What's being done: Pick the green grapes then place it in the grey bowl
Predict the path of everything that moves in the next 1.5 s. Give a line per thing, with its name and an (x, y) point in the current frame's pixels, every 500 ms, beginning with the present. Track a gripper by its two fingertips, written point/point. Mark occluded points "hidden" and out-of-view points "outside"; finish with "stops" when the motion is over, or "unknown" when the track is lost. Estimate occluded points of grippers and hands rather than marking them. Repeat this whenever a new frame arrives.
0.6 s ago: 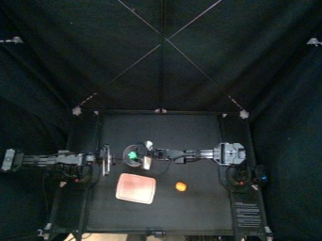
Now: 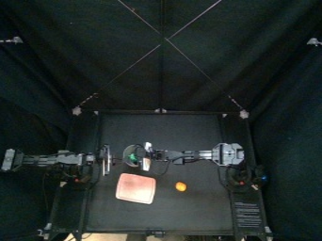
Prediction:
right gripper: (134, 151)/(133, 162) (148, 151)/(147, 161) (159, 153)/(158, 163) (167, 154)/(166, 164)

